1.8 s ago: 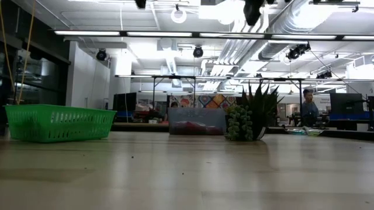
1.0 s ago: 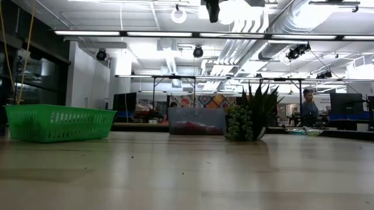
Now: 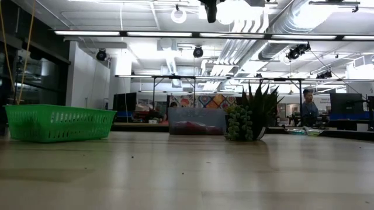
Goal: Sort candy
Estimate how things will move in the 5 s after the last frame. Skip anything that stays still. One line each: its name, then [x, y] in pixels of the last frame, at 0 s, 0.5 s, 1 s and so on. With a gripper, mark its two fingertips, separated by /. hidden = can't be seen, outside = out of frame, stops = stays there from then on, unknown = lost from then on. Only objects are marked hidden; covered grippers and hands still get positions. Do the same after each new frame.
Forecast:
blue and white candy packet: hidden hidden [98, 59] [68, 82] [47, 107] [42, 116] stops
robot's left gripper: outside outside [129, 27]/[129, 27] [67, 84]/[67, 84] [60, 94]/[65, 91] [65, 44]/[73, 29] outside outside outside [22, 45]/[22, 45] outside
robot's right gripper: outside outside [203, 13]/[208, 20] [211, 27]/[216, 34] [213, 31]/[218, 36] [216, 34]/[220, 39] [218, 37]/[223, 43] [219, 39]/[224, 44] [220, 40]/[225, 46] [217, 34]/[221, 41] outside

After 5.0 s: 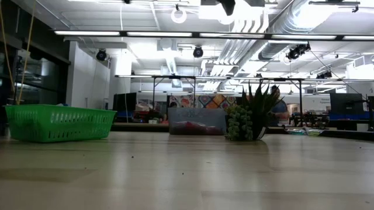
robot's left gripper: outside outside outside outside outside [136, 17]/[135, 8] [135, 20]/[135, 11] stops
robot's right gripper: outside outside outside outside outside [270, 15]/[270, 15] outside outside outside outside outside

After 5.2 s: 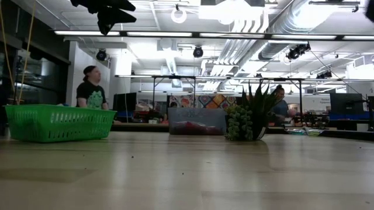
robot's left gripper: [135, 20]/[135, 11] [142, 5]/outside outside outside outside outside outside outside outside outside outside
robot's right gripper: outside outside outside outside outside outside outside/[214, 4] outside/[215, 7] outside/[217, 10] outside/[217, 11] outside

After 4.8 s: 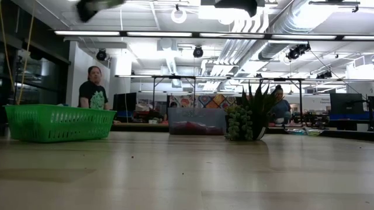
green candy packet: [106, 3] hidden hidden hidden hidden hidden hidden hidden [280, 9] hidden hidden
robot's left gripper: [116, 3]/[116, 3] outside outside outside outside outside outside outside [156, 18]/[156, 4] [161, 31]/[163, 17] [162, 30]/[163, 15]
robot's right gripper: outside/[215, 6] outside outside outside outside outside outside outside [304, 15]/[304, 16] outside outside

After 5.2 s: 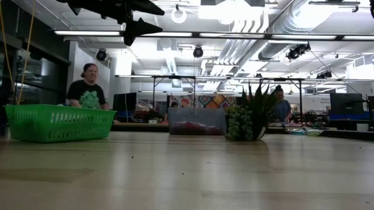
robot's left gripper: [162, 30]/[163, 15] [162, 30]/[163, 15] [165, 23]/[166, 7] outside outside outside [102, 24]/[105, 1] outside outside outside outside
robot's right gripper: outside outside outside/[284, 8] outside outside outside outside outside outside outside outside

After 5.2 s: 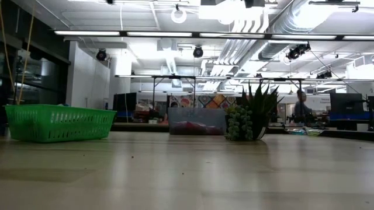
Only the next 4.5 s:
robot's left gripper: outside outside outside outside outside [149, 10]/outside stops
robot's right gripper: outside outside outside/[182, 1] outside outside [305, 26]/[305, 26] outside outside outside outside/[269, 17]

